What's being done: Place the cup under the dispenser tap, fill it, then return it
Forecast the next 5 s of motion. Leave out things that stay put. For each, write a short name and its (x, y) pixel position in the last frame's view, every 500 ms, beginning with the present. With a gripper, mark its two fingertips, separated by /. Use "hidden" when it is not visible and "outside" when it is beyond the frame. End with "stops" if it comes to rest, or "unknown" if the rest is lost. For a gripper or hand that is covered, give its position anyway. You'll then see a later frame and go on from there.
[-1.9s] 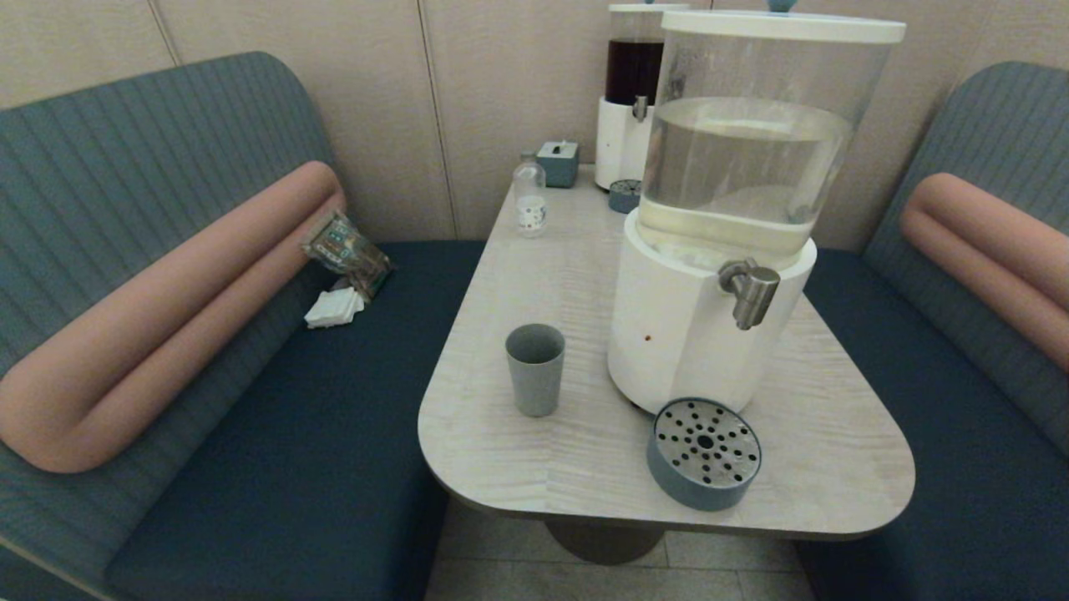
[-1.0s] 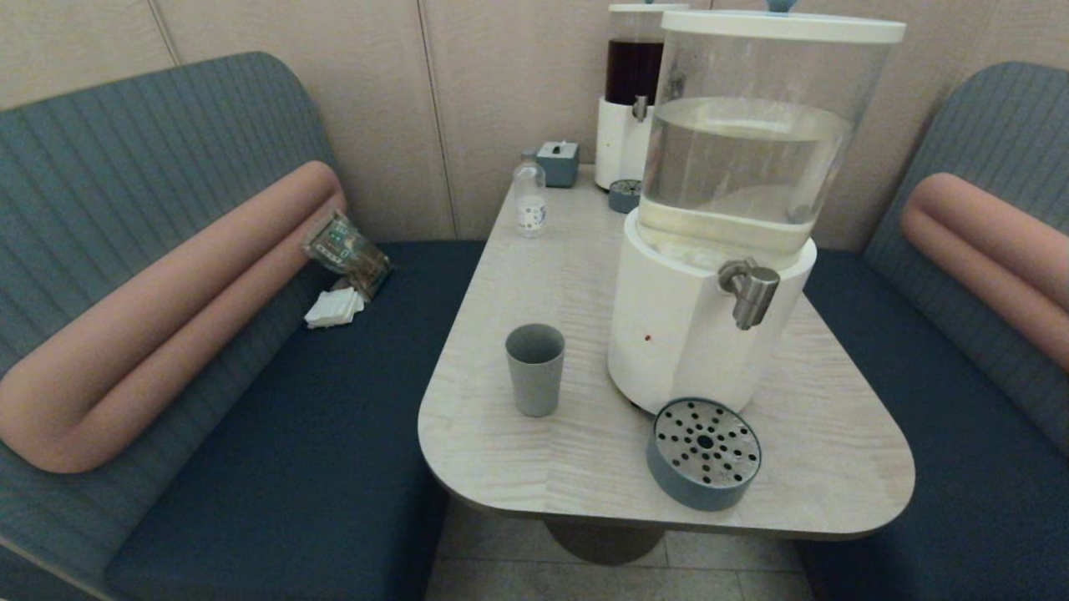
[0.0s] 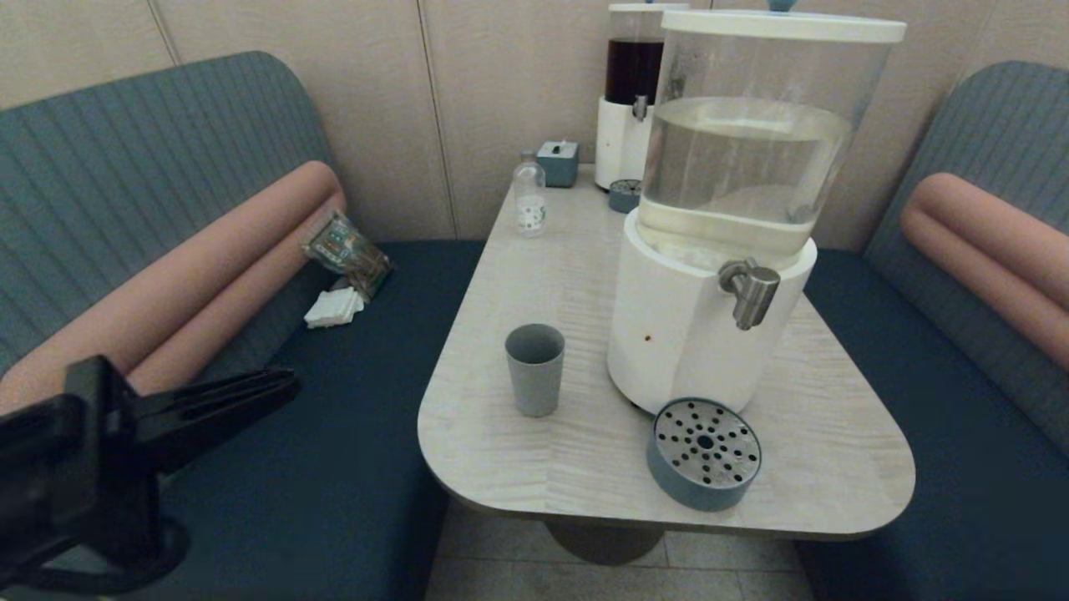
robot's left gripper: (285, 369)/(286, 371) (379, 359)/(379, 361) (406, 350)/(406, 352) (404, 347)/(419, 372) (424, 339)/(449, 382) (471, 364)/(493, 415) (485, 363)/(508, 414) (511, 351)/(537, 399) (530, 339)/(560, 385) (533, 330)/(565, 375) (538, 309)/(576, 356)

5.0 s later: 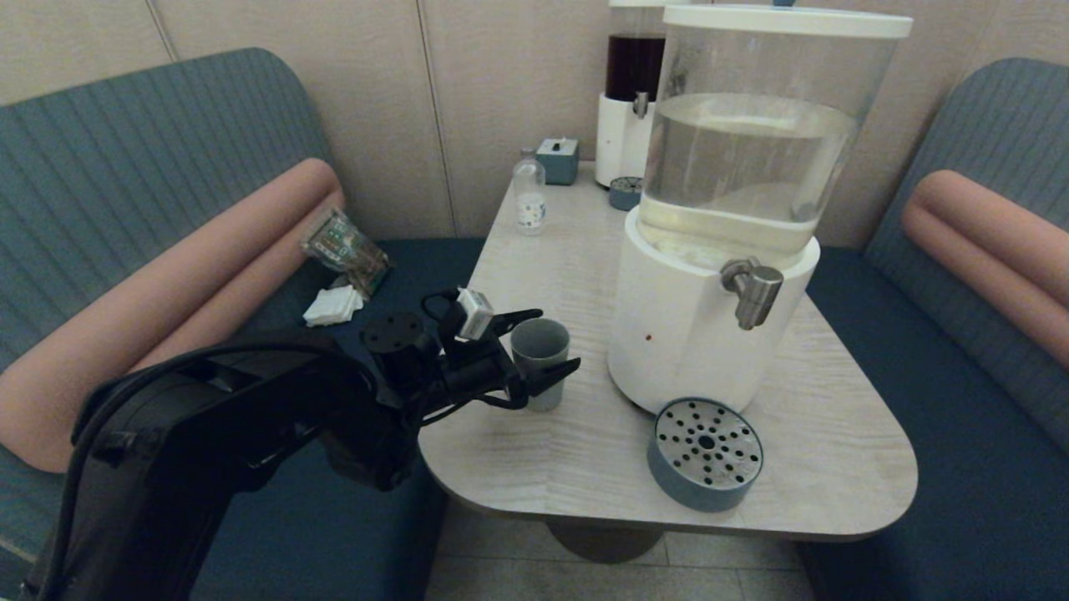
grey cup: (540, 364) (540, 367) (540, 367) (540, 367) (542, 368) (544, 368) (560, 366) (618, 366) (666, 376) (697, 385) (716, 391)
robot's left gripper: (538, 309)/(576, 356) (541, 314)/(580, 363) (542, 326)/(579, 373) (543, 336)/(579, 382) (542, 339)/(579, 386) (548, 348)/(571, 377) (563, 339)/(587, 371) (629, 341)/(659, 380) (671, 346)/(702, 387) (706, 362)/(739, 404) (711, 359)/(744, 397)

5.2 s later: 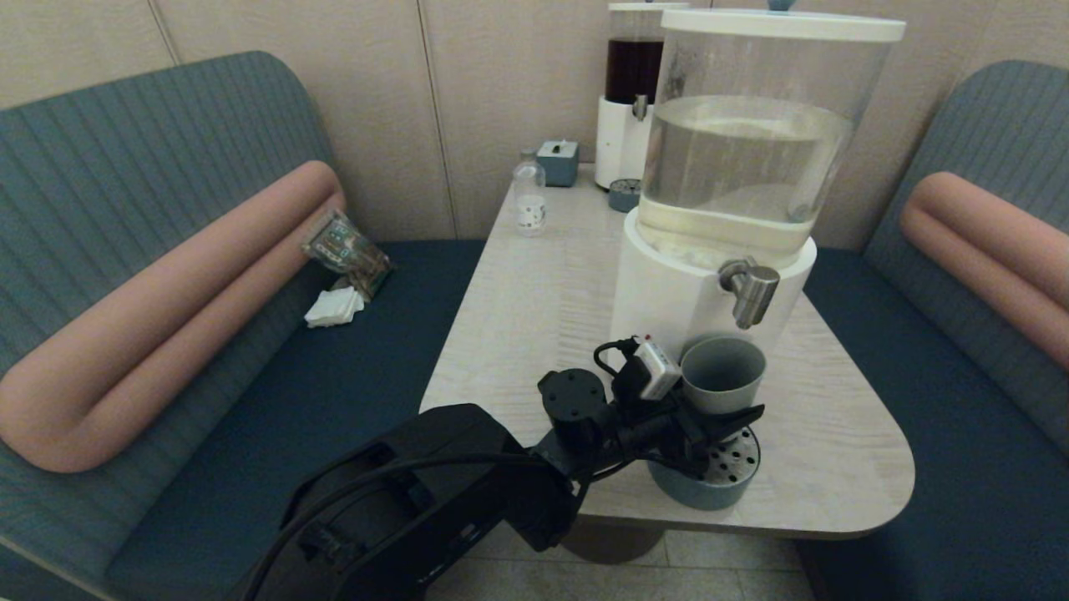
robot's left gripper: (709, 360)/(743, 398) (704, 362)/(747, 412) (695, 362)/(744, 415) (686, 357)/(739, 414) (665, 362)/(720, 418) (632, 364)/(689, 424) (609, 332)/(623, 343) (430, 235)/(431, 235) (147, 211)/(149, 211) outside outside

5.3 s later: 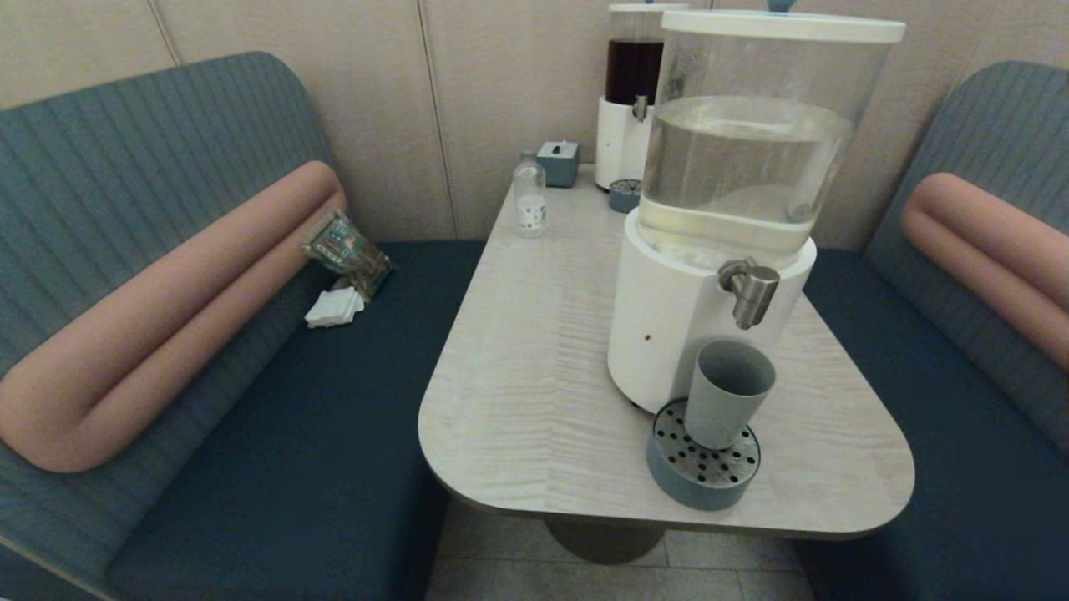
robot's right gripper: outside outside outside outside outside outside outside (904, 249)/(905, 249) (825, 251)/(827, 251) (805, 274)/(806, 274) (789, 267)/(790, 267)

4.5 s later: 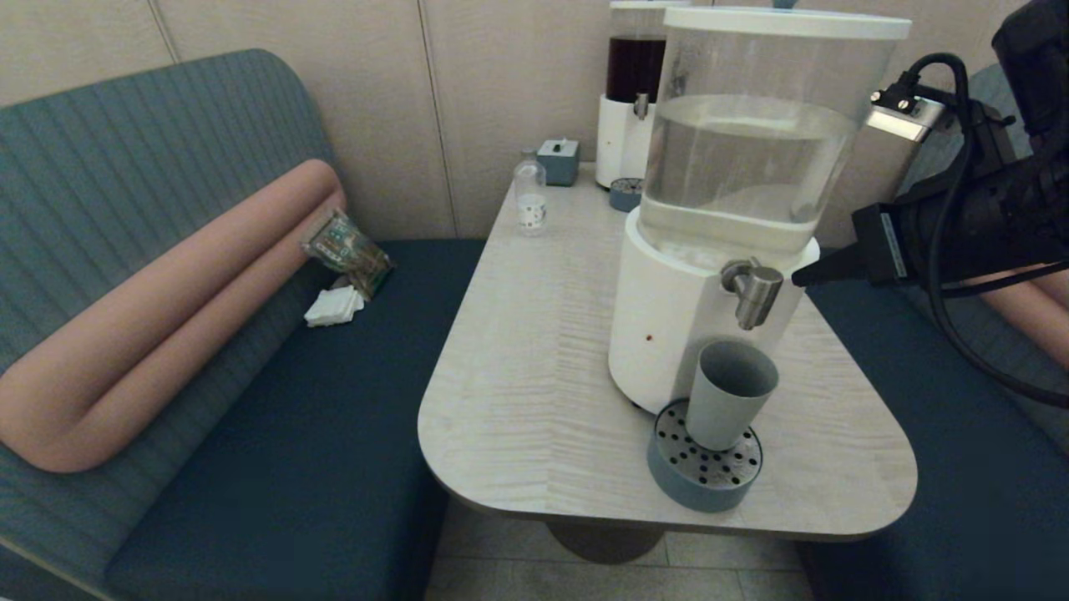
robot's right gripper: (803, 274)/(805, 274) (788, 267)/(789, 267) (774, 267)/(776, 267) (762, 261)/(764, 261) (741, 258)/(743, 257) (726, 264)/(727, 264) (728, 259)/(730, 259) (781, 219)/(783, 219) (932, 221)/(934, 221) outside outside

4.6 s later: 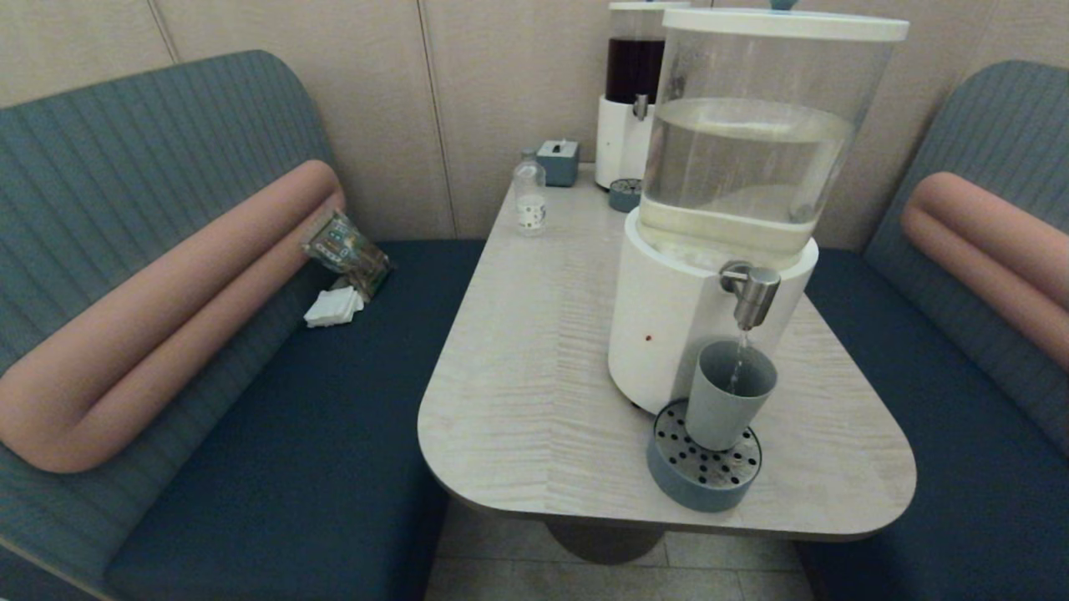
robot's left gripper: outside outside outside outside outside outside outside outside (163, 218)/(164, 218) (327, 257)/(328, 257) (399, 277)/(401, 278)

